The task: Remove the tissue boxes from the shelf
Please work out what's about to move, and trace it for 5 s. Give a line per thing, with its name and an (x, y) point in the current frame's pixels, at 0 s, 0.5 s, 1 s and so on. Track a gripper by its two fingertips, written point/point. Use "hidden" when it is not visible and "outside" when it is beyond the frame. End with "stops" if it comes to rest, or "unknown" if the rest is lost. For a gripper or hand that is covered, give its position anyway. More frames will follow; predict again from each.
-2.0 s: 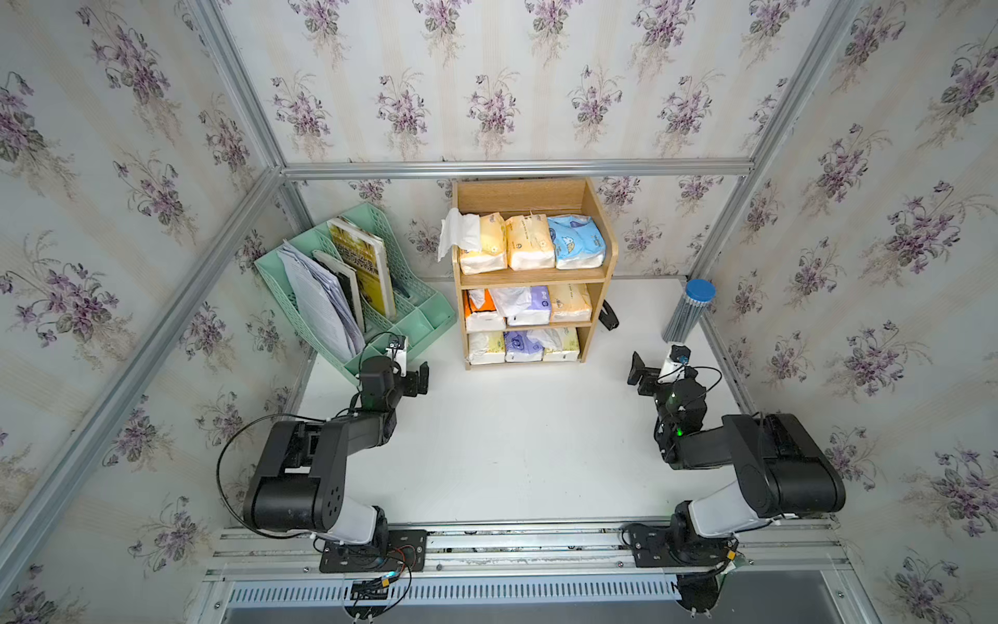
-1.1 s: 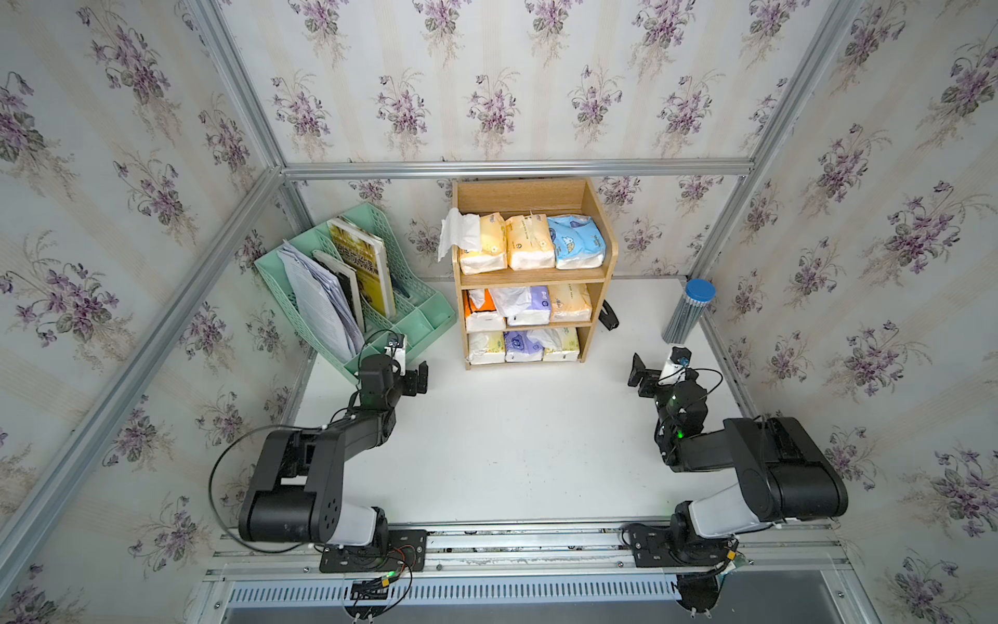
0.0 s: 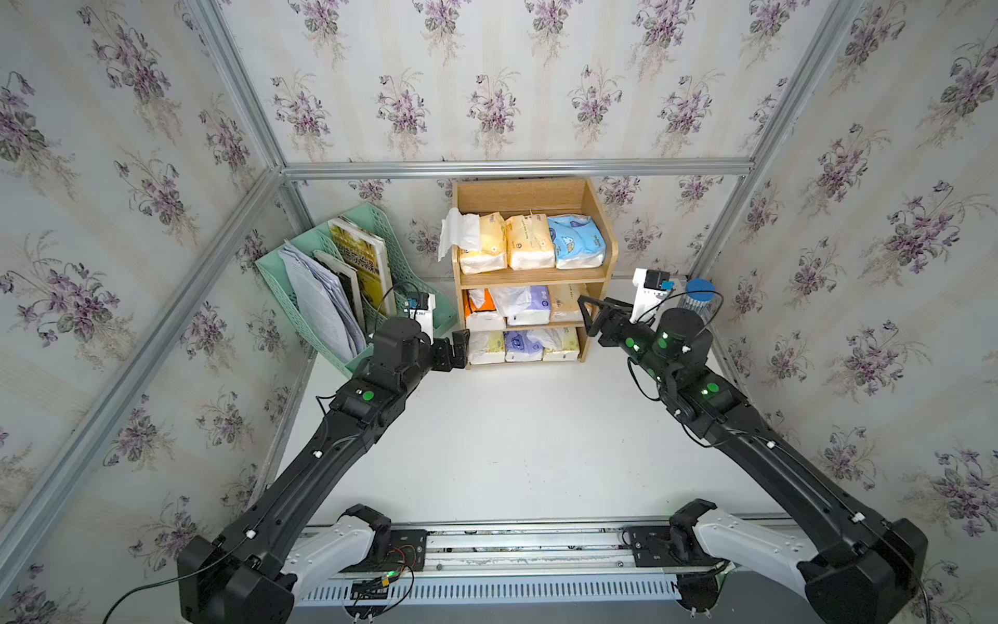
yellow tissue pack with white tissue: (482, 243) (482, 243) (482, 243) (482, 243) (481, 242) (482, 245) (484, 260) (491, 273) (499, 315) (490, 424) (494, 448)
robot's left gripper: (427, 329)/(468, 332) (435, 321)/(475, 324) (437, 335)/(476, 340) (434, 343)/(473, 350) (431, 350)/(471, 357) (429, 348)/(469, 355) (429, 350)/(469, 357) (429, 350)/(469, 356) (417, 360)/(458, 366) (414, 414)/(452, 413) (415, 434)/(453, 431)
robot's right gripper: (581, 297)/(605, 300) (537, 265)/(558, 270) (498, 254)/(519, 258) (482, 249)/(503, 252) (488, 249)/(496, 250) (497, 247)/(499, 247) (504, 262)/(506, 262) (517, 271)/(519, 271) (529, 313)/(531, 312) (513, 420)/(514, 418) (509, 445)/(520, 440)

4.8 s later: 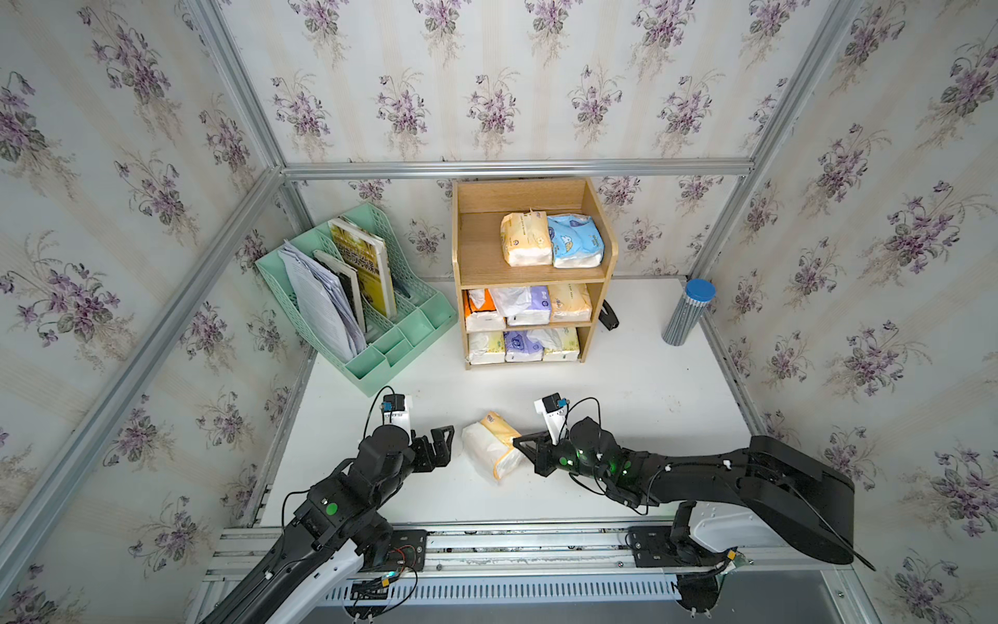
pale orange tissue pack: (527, 240) (527, 240) (527, 240) (527, 240) (527, 240) (527, 240) (527, 240) (526, 239) (521, 239) (508, 250) (509, 253)
robot's left gripper: (416, 432)/(453, 429) (419, 438)/(455, 434) (438, 445)/(472, 442) (440, 429)/(477, 428) (416, 411)/(457, 412) (422, 380)/(466, 383) (434, 319)/(479, 320) (446, 316)/(486, 317) (447, 320)/(487, 320) stops
robot's right gripper: (514, 442)/(516, 441) (515, 431)/(530, 425) (517, 453)/(524, 450) (508, 450)/(518, 448) (558, 414)/(577, 408) (553, 347)/(576, 345) (532, 256)/(556, 262) (527, 243)/(549, 250) (525, 253)/(526, 253) (502, 270)/(503, 270) (519, 250)/(540, 252)

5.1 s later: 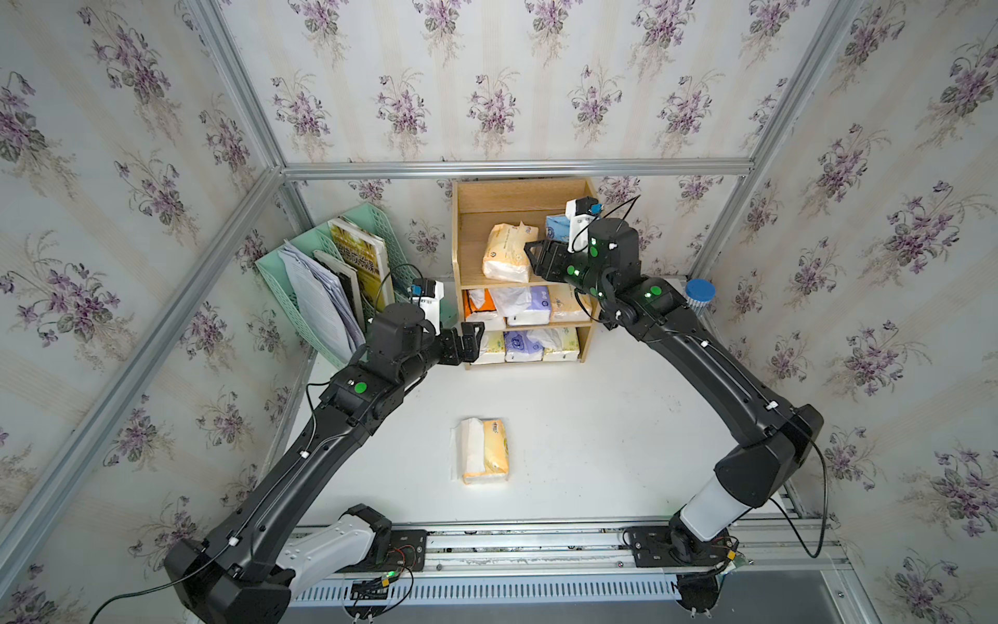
pale orange tissue pack: (510, 253) (504, 251) (494, 262) (510, 298) (531, 356) (544, 429) (543, 440) (539, 446) (530, 451) (524, 452) (518, 452)
robot's left gripper: (442, 324)/(482, 325) (445, 325)/(485, 326) (431, 336)/(473, 337) (452, 345)/(489, 345) (458, 361)/(495, 365) (446, 403)/(484, 405) (431, 406)/(470, 405) (425, 412)/(465, 409) (429, 412)/(468, 410) (433, 411)/(472, 410) (436, 396)/(477, 397)
robot's right gripper: (524, 247)/(546, 250) (507, 263)/(523, 266) (516, 267)/(518, 267) (534, 299)/(535, 298) (554, 357)/(555, 357) (565, 433)/(566, 433) (563, 423)/(582, 423) (561, 427)/(575, 429) (541, 438)/(554, 442) (527, 439)/(542, 442) (539, 397)/(559, 399)

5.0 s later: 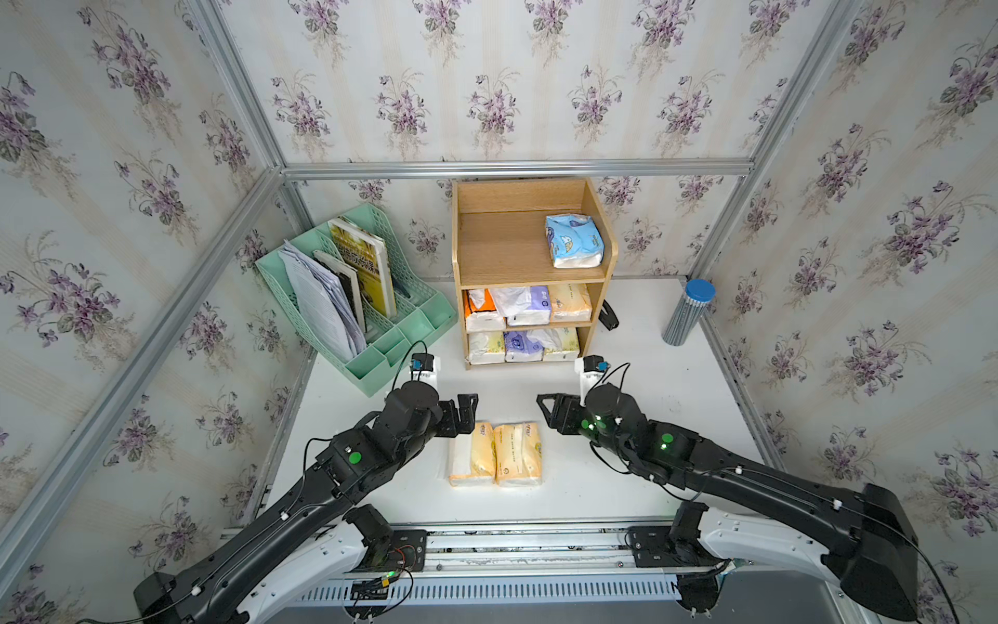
blue tissue pack: (574, 242) (574, 242) (573, 242) (572, 241) (565, 246) (545, 256) (533, 261) (533, 261) (530, 259) (524, 256) (521, 265)
robot's left gripper: (436, 397)/(477, 397) (444, 348)/(488, 353) (456, 326)/(496, 330) (462, 340)/(500, 345) (463, 344)/(500, 349) (483, 341)/(518, 343) (510, 311)/(544, 308) (496, 317)/(531, 315) (468, 325)/(507, 326) (459, 330)/(499, 332) (476, 328)/(514, 327)
robot's right gripper: (539, 397)/(559, 399) (560, 284)/(584, 291) (565, 251)/(592, 265) (564, 251)/(585, 263) (577, 263)/(578, 263) (548, 285)/(555, 288) (566, 267)/(590, 276) (555, 267)/(577, 277) (544, 267)/(564, 278) (546, 261)/(556, 268) (550, 272)/(551, 272)

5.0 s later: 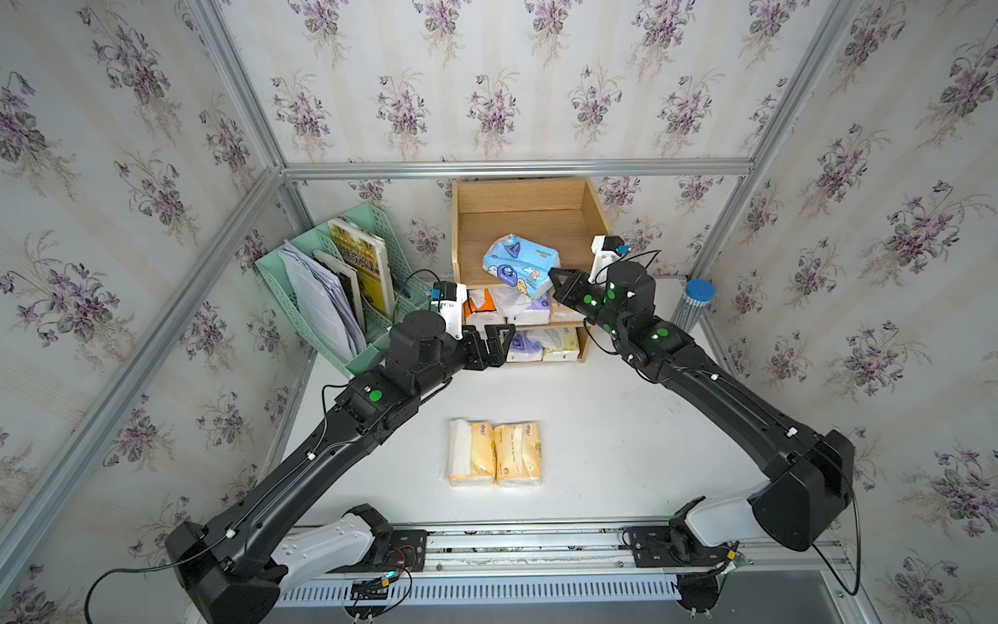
blue tissue pack: (521, 265) (529, 277) (542, 298) (565, 351) (571, 380) (574, 403) (576, 426) (569, 433) (559, 436) (549, 439) (547, 440)
robot's left gripper: (476, 328)/(514, 327) (501, 306)/(535, 299) (523, 305)/(553, 299) (542, 362)/(580, 366) (514, 388)/(553, 391) (456, 381)/(499, 381) (426, 384)/(468, 380) (424, 394)/(466, 392) (416, 393)/(456, 387) (422, 381)/(461, 375) (434, 349)/(470, 343)
robot's right gripper: (550, 272)/(551, 272) (562, 284)/(563, 285) (571, 304)/(572, 305) (591, 361)/(592, 361) (605, 422)/(606, 422) (605, 423)/(624, 434) (579, 393)/(602, 398) (569, 425)/(589, 432) (572, 428)/(587, 433) (560, 416)/(582, 423) (540, 340)/(554, 345)

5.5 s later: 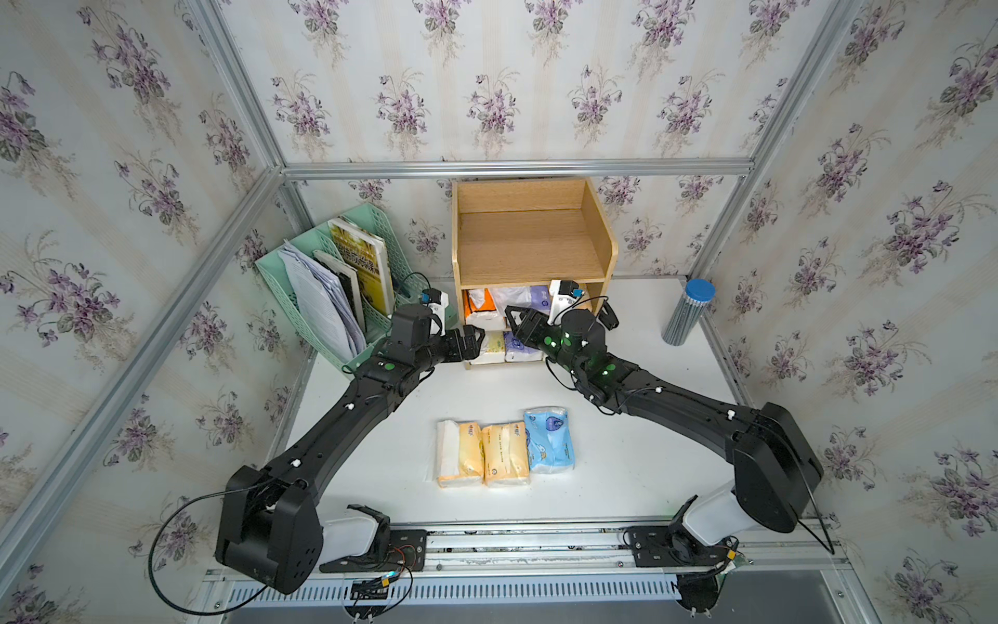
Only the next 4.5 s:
bright orange tissue pack: (483, 307) (483, 307) (483, 303) (482, 303) (484, 306) (483, 307) (481, 306) (484, 313) (487, 320) (495, 331)
robot's left gripper: (449, 336)/(483, 333) (447, 338)/(481, 336) (442, 344)/(476, 342) (438, 353)/(473, 351) (435, 354)/(470, 352) (435, 357)/(470, 353) (435, 359)/(469, 355) (439, 364)/(471, 358) (455, 355)/(482, 346) (481, 354)/(506, 351)
robot's right gripper: (507, 309)/(521, 314) (490, 310)/(505, 315) (487, 307)/(503, 313) (495, 310)/(496, 311) (497, 320)/(498, 320) (487, 316)/(506, 319) (490, 316)/(494, 317) (498, 328)/(499, 328) (504, 344)/(505, 344) (508, 360)/(509, 360)

